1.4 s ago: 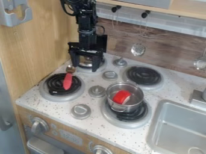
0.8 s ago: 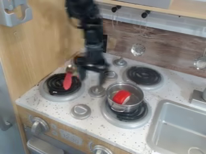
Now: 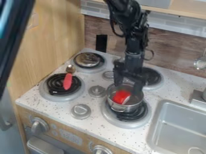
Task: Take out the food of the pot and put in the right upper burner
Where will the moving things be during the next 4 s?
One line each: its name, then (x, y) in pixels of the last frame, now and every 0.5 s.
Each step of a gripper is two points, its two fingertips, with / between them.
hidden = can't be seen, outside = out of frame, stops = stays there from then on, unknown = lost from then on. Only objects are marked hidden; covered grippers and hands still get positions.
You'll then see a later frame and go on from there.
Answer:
red and white toy sushi: (122, 97) (121, 98) (122, 94) (130, 81) (131, 70) (133, 67) (134, 72) stops
black robot gripper: (117, 86)/(135, 95) (114, 93)/(131, 100) (115, 93)/(130, 99) (123, 81)/(136, 88) (126, 70)/(137, 76) (127, 67)/(139, 73) (128, 71)/(140, 77) (115, 70)/(130, 76) (101, 69)/(119, 75)

